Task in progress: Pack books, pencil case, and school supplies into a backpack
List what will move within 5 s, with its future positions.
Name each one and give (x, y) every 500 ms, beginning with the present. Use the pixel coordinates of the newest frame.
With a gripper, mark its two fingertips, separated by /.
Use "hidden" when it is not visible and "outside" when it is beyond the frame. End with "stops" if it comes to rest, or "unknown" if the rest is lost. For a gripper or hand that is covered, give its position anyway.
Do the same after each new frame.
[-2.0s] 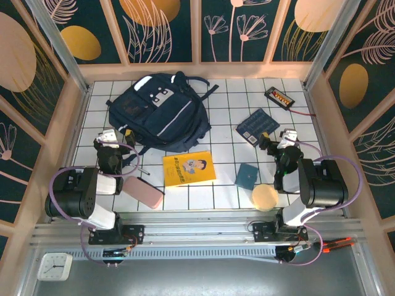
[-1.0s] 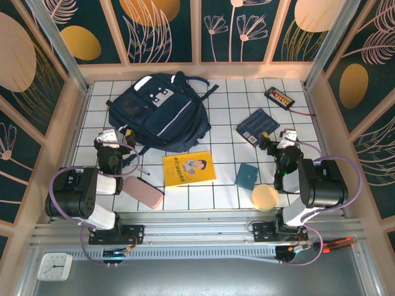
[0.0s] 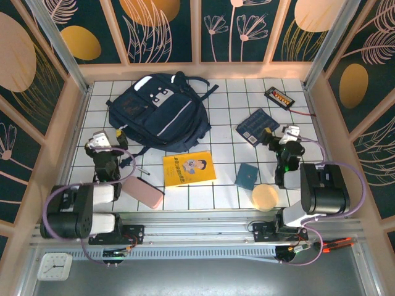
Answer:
robot's left gripper: (95, 138)/(116, 130) (83, 135)/(106, 124) (104, 121)/(124, 112) (156, 120)/(175, 119) (188, 114)/(200, 116) (186, 112)/(197, 115) (190, 117)/(200, 119) (192, 116)/(204, 119) (197, 112)/(209, 114) (197, 118)/(206, 119) (198, 116)/(206, 118)
robot's right gripper: (270, 128)/(292, 131) (281, 101)/(301, 110) (261, 91)/(276, 101) (226, 101)/(242, 107) (225, 107)/(241, 114) (225, 115)/(241, 121) (225, 117)/(241, 124) stops

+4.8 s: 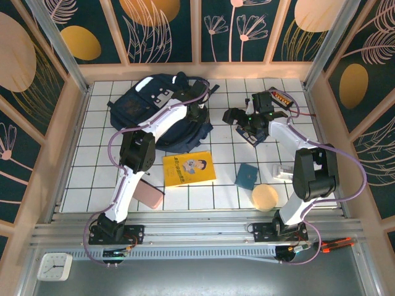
navy blue backpack: (162, 113) (162, 113) (162, 116) (162, 119) (161, 124) (160, 131) (158, 134) stops
robot's left gripper: (197, 117)/(205, 118) (199, 115)/(203, 116) (197, 111)/(197, 111) (185, 106)/(185, 106) (177, 122)/(177, 123) (179, 135)/(179, 135) (177, 134)/(177, 135) (176, 134)/(176, 135) (176, 134)/(176, 134) stops
robot's right gripper: (225, 118)/(241, 124) (225, 121)/(241, 127) (222, 118)/(235, 123) (211, 103)/(219, 106) (207, 103)/(214, 105) (205, 115)/(210, 114) (205, 118)/(207, 110) (196, 122)/(198, 113) (194, 122)/(196, 115) (195, 123)/(196, 120) (194, 122)/(195, 122)

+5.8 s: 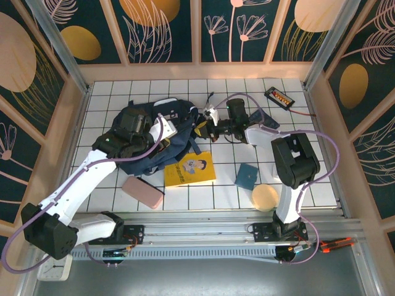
navy blue backpack: (155, 135) (156, 134) (158, 133) (160, 133) (164, 135) (167, 137) (167, 137) (167, 136) (169, 132) (172, 126) (172, 128)
robot's left gripper: (168, 138)/(168, 139) (177, 142)/(177, 143) (177, 146)/(177, 147) (188, 138)/(188, 139) (192, 131)/(198, 139) (201, 106)/(208, 108) (202, 129)/(208, 131) (208, 131)/(210, 132) (210, 116)/(210, 116) (212, 102)/(212, 102) (202, 102)/(208, 102)
robot's right gripper: (195, 128)/(196, 128) (195, 131)/(195, 131) (198, 137)/(198, 137) (199, 139)/(199, 139) (206, 143)/(206, 143) (212, 142)/(212, 142) (210, 144)/(210, 144) (210, 145)/(210, 145) (210, 144)/(210, 144) (198, 153)/(198, 153) (187, 159)/(187, 159)

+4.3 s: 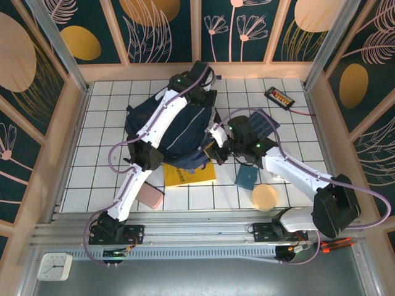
navy blue backpack: (172, 126) (172, 127) (174, 128) (176, 129) (177, 129) (181, 130) (197, 132) (194, 131) stops
robot's left gripper: (212, 102)/(213, 102) (210, 102)/(212, 102) (193, 109)/(201, 110) (171, 133)/(183, 136) (154, 144)/(167, 142) (170, 147)/(172, 146) (177, 143)/(178, 142) (159, 132)/(167, 131) (167, 138)/(174, 143) (177, 141)/(180, 144) (180, 143)/(181, 144)
robot's right gripper: (204, 148)/(204, 148) (183, 163)/(183, 163) (193, 157)/(193, 157) (193, 157)/(193, 157) (193, 158)/(193, 158) (192, 162)/(192, 162) (187, 164)/(187, 164) (179, 144)/(180, 144) (174, 134)/(174, 134) (175, 136)/(175, 136) (172, 137)/(177, 136)

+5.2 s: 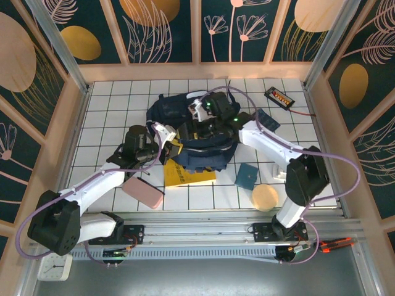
navy blue backpack: (193, 130) (193, 130) (193, 130) (193, 130) (190, 128) (188, 126) (189, 125) (190, 126) (193, 123) (188, 121) (184, 120)
robot's left gripper: (181, 144)/(182, 144) (179, 144)/(179, 145) (179, 144)/(179, 144) (179, 144)/(179, 144) (174, 144)/(174, 144) (162, 145)/(162, 145) (148, 141)/(148, 141) (137, 135)/(142, 133) (131, 97)/(150, 98) (177, 98)/(191, 109) (186, 105)/(187, 105)
robot's right gripper: (177, 133)/(185, 132) (206, 139)/(216, 141) (220, 142)/(231, 148) (220, 143)/(229, 149) (222, 140)/(222, 140) (223, 131)/(224, 131) (225, 113)/(225, 113) (221, 101)/(221, 101) (218, 90)/(218, 90) (202, 84)/(202, 84) (200, 85)/(200, 85)

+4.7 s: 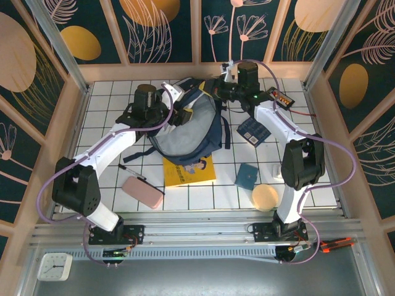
navy blue backpack: (186, 121) (183, 120) (183, 117) (183, 115) (182, 115) (182, 115) (182, 115) (181, 115) (180, 115) (179, 115) (176, 116)
dark blue book: (258, 127) (258, 127) (258, 127) (258, 127) (258, 127) (254, 129) (243, 133) (237, 133) (230, 131) (225, 130) (225, 135)
robot's left gripper: (178, 98)/(191, 109) (184, 102)/(185, 103) (191, 98)/(192, 98) (197, 103)/(198, 103) (200, 113)/(201, 113) (202, 114)/(203, 114) (205, 118)/(206, 118) (206, 119)/(206, 120) (205, 120)/(206, 120) (204, 119)/(205, 120) (198, 122)/(199, 123)
robot's right gripper: (200, 85)/(200, 85) (201, 85)/(205, 88) (266, 109)/(274, 118) (272, 112)/(281, 120) (272, 106)/(281, 112) (269, 119)/(277, 124) (257, 132)/(264, 136) (256, 129)/(259, 131) (245, 125)/(248, 126) (236, 122)/(240, 123) (204, 114)/(207, 114)

